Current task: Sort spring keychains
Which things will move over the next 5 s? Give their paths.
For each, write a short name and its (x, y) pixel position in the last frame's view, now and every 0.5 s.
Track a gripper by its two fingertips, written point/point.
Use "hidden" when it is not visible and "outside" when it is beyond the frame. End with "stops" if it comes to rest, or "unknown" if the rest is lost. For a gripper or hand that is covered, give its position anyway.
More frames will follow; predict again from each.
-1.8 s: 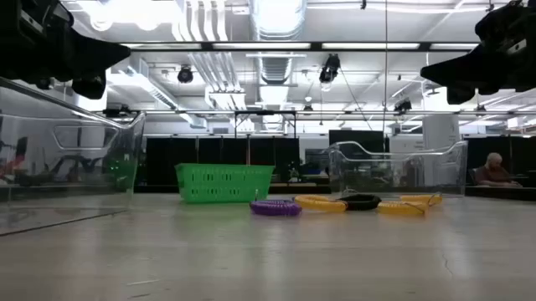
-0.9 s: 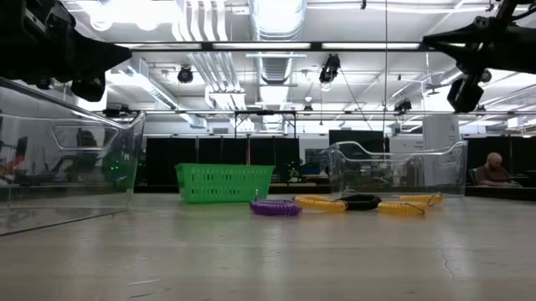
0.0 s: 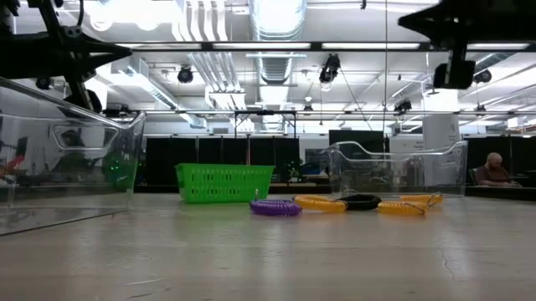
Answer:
yellow spring keychain: (420, 200) (420, 200) (420, 200) (420, 200) (420, 200) (421, 200) (409, 182) (376, 135) (357, 107) (366, 127) (373, 153)
right gripper: (399, 20)/(399, 23) (390, 64)/(389, 66) (399, 130)/(397, 130) (406, 158)/(403, 157) (412, 185)/(409, 184) (423, 199)/(420, 198) (414, 188)/(411, 187) (377, 137)/(374, 136) (357, 109)/(354, 108) (364, 129)/(360, 128) (371, 156)/(368, 156)

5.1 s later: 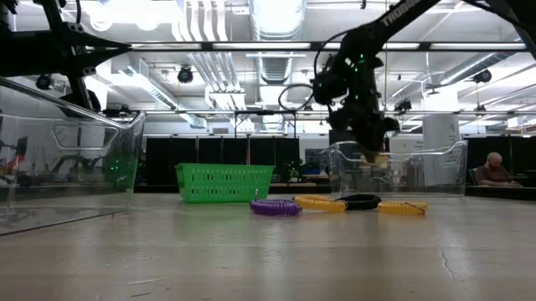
yellow spring keychain: (374, 158) (379, 168) (389, 191) stops
yellow spring keychain: (402, 207) (402, 207) (402, 207) (402, 207) (402, 207) (402, 207) (402, 207) (402, 207) (402, 207) (402, 207) (405, 189)
clear plastic bin: (397, 170) (384, 170) stops
right gripper: (373, 162)/(369, 161) (378, 171)/(374, 170) (380, 157)/(370, 155) (366, 114)/(355, 109) (366, 106)/(353, 99) (372, 108)/(359, 99) (378, 111)/(365, 99) (386, 138)/(375, 130) (405, 176)/(396, 174) (410, 207)/(417, 203) (408, 190)/(408, 188)

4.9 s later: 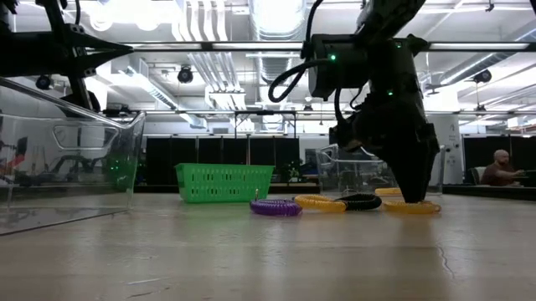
yellow spring keychain: (411, 207) (379, 115) (356, 60) (350, 76) (354, 105) (367, 126) (371, 145) (380, 169) (380, 179) (382, 187) (383, 189)
right gripper: (414, 207)/(415, 205) (383, 123)/(381, 122) (361, 73)/(358, 72) (355, 85)/(352, 84) (360, 110)/(357, 109) (374, 129)/(371, 128) (379, 149)/(375, 148) (388, 171)/(384, 170) (388, 171)/(381, 170) (390, 171)/(376, 170) (378, 153)/(364, 150)

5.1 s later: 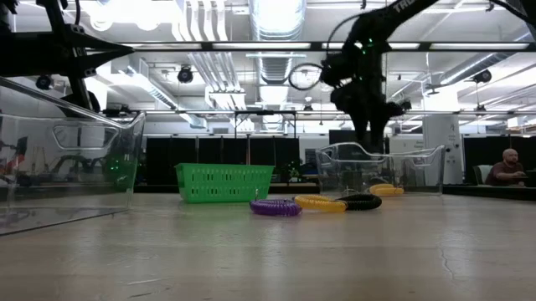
yellow spring keychain: (320, 203) (320, 203) (320, 203) (320, 203) (320, 203) (320, 203) (327, 205) (330, 178) (305, 79) (305, 74) (319, 99)
right gripper: (375, 149)/(361, 145) (351, 120)/(339, 111) (313, 95)/(312, 86) (301, 113)/(297, 111) (315, 180)/(301, 178) (316, 202)/(301, 199) (320, 205)/(313, 203) (322, 176)/(317, 174) (298, 83)/(294, 83) (299, 79)/(295, 78) (318, 102)/(315, 102)

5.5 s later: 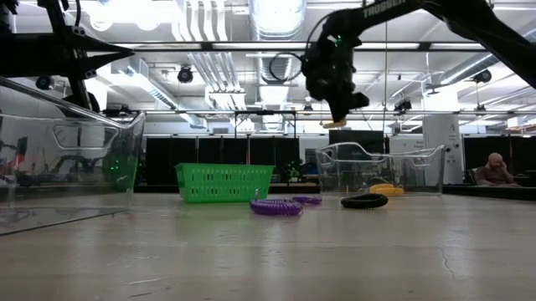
yellow spring keychain: (334, 125) (355, 149) (369, 173) (371, 187) stops
right gripper: (340, 127)/(337, 126) (359, 150)/(356, 149) (373, 164)/(368, 163) (374, 155)/(365, 153) (367, 130)/(354, 126) (356, 94)/(351, 91) (418, 85)/(413, 82) (481, 113)/(476, 110) (520, 186)/(515, 183) (534, 232)/(523, 224) (534, 237)/(503, 228)

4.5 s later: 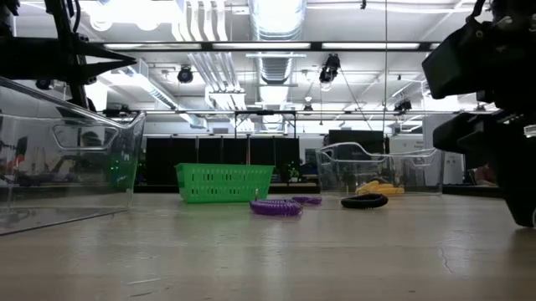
black spring keychain: hidden (533, 219) (512, 199) (476, 95) (439, 45) (393, 69) (364, 90) (372, 111) (376, 139) (378, 162) (380, 177)
right gripper: (534, 232)/(523, 224) (534, 237)/(503, 228) (521, 215)/(499, 211) (464, 113)/(451, 115) (417, 61)/(409, 65) (380, 78)/(375, 79) (359, 95)/(355, 95) (372, 115)/(368, 114) (379, 141)/(375, 140) (382, 155)/(376, 154) (380, 140)/(374, 138)

